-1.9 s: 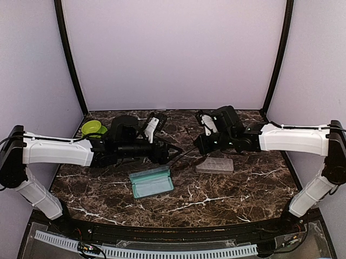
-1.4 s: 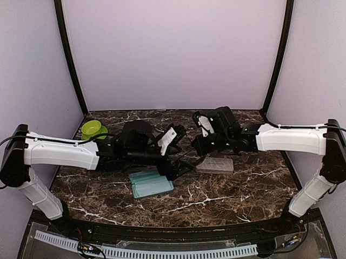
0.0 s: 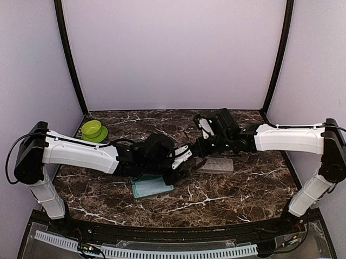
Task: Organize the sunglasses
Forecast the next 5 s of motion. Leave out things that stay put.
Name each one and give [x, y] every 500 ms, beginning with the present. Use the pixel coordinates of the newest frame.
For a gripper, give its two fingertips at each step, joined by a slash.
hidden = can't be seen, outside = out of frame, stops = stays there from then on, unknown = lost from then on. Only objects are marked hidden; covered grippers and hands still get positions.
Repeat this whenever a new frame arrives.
robot's left gripper: [183, 163]/[188, 174] [182, 164]/[187, 173] [181, 161]/[187, 172] [175, 155]/[189, 174] [167, 161]/[179, 162] [173, 168]/[184, 163] [180, 171]/[187, 165] stops
robot's right gripper: [194, 148]/[194, 147] [194, 147]/[194, 147] [194, 147]/[194, 147] [195, 149]/[195, 149] [197, 147]/[198, 146] [199, 137]/[199, 137] [200, 137]/[200, 137] [201, 138]/[201, 138] [201, 137]/[202, 136] [199, 139]/[205, 137] [199, 138]/[209, 135]

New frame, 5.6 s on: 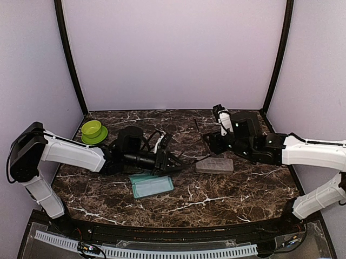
brown sunglasses: [194, 155] [192, 154] [191, 153] [189, 153] [190, 153] [190, 154] [191, 155] [191, 156] [191, 159] [191, 160] [190, 163]
robot's left gripper: [181, 170]/[185, 166] [178, 169]/[183, 167] [176, 168]/[182, 167] [175, 165]/[181, 165] [174, 163]/[180, 164] [174, 164]/[180, 166] [176, 166]/[181, 168] [176, 167]/[181, 169] [176, 167]/[181, 169] [176, 167]/[181, 169] [175, 170]/[180, 172]
robot's right gripper: [203, 136]/[214, 133] [201, 133]/[212, 130] [193, 141]/[204, 137] [193, 146]/[204, 143] [194, 147]/[205, 144] [200, 136]/[210, 134] [206, 134]/[213, 133] [200, 139]/[206, 137] [194, 147]/[201, 144] [193, 148]/[200, 144] [199, 144]/[209, 137]

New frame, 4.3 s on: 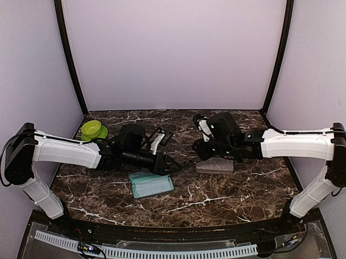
brown sunglasses: [191, 160] [191, 161] [187, 168] [184, 167] [184, 167] [184, 167] [184, 167] stops
robot's left gripper: [176, 166]/[181, 169] [176, 168]/[181, 170] [170, 172]/[175, 173] [170, 171]/[174, 170] [170, 171]/[173, 170] [170, 172]/[173, 171] [170, 173]/[173, 171] stops
robot's right gripper: [193, 147]/[200, 144] [196, 147]/[207, 141] [196, 155]/[205, 144] [185, 179]/[192, 163] [185, 176]/[191, 160] [186, 176]/[196, 152] [182, 176]/[191, 155] [183, 171]/[188, 157] [183, 173]/[189, 157] [184, 173]/[188, 163] [185, 172]/[188, 164]

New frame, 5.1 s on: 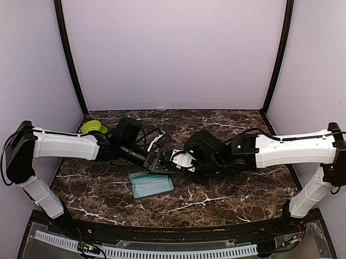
brown sunglasses: [185, 169] [184, 169] [182, 168] [175, 159] [167, 151] [166, 150] [172, 159] [192, 184] stops
robot's left gripper: [172, 174]/[175, 172] [170, 175]/[175, 173] [163, 170]/[168, 170] [150, 150]/[157, 152] [148, 149]/[158, 145] [152, 148]/[164, 143] [156, 151]/[166, 147] [152, 151]/[163, 149] [170, 168]/[180, 175] [190, 179]/[195, 186] [189, 182]/[193, 188]
robot's right gripper: [185, 172]/[188, 164] [187, 169]/[190, 162] [189, 173]/[192, 166] [179, 167]/[184, 161] [166, 160]/[172, 156] [164, 158]/[171, 155] [164, 158]/[170, 154] [171, 159]/[180, 154] [198, 165]/[210, 161] [214, 157]/[226, 155] [214, 158]/[226, 157]

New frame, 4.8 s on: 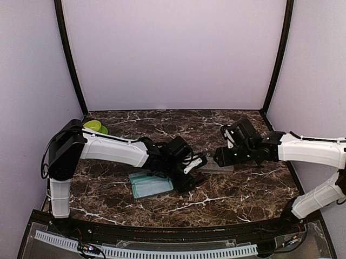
brown sunglasses: [192, 184] [192, 184] [192, 184] [193, 184] [194, 185] [195, 185] [194, 189] [194, 192] [193, 193] stops
robot's left gripper: [189, 182]/[194, 188] [189, 183]/[192, 188] [188, 183]/[192, 189] [189, 185]/[192, 189] [190, 184]/[192, 187] [195, 173]/[197, 176] [191, 182]/[194, 185] [189, 193]/[191, 196] [190, 188]/[195, 198] [191, 191]/[195, 200] [190, 194]/[192, 198]

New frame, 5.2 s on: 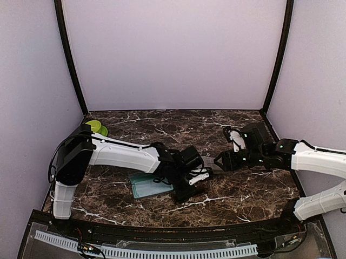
brown sunglasses: [191, 195] [191, 194] [192, 185] [177, 180] [165, 172] [167, 168] [167, 166] [163, 169] [160, 171] [158, 168] [158, 168]
robot's left gripper: [191, 193]/[192, 196] [190, 193]/[192, 196] [193, 184]/[194, 188] [174, 174]/[176, 176] [165, 172]/[165, 172] [169, 169]/[168, 168] [168, 166]/[168, 164] [165, 168]/[166, 165] [161, 170]/[161, 168] [160, 168]/[159, 165] [161, 168]/[160, 164]
robot's right gripper: [215, 161]/[226, 158] [215, 161]/[226, 157] [215, 161]/[226, 157] [210, 161]/[220, 155] [191, 171]/[200, 157] [187, 170]/[197, 154] [185, 170]/[197, 148] [182, 170]/[194, 146] [180, 175]/[191, 150] [175, 177]/[183, 153] [172, 177]/[177, 156]

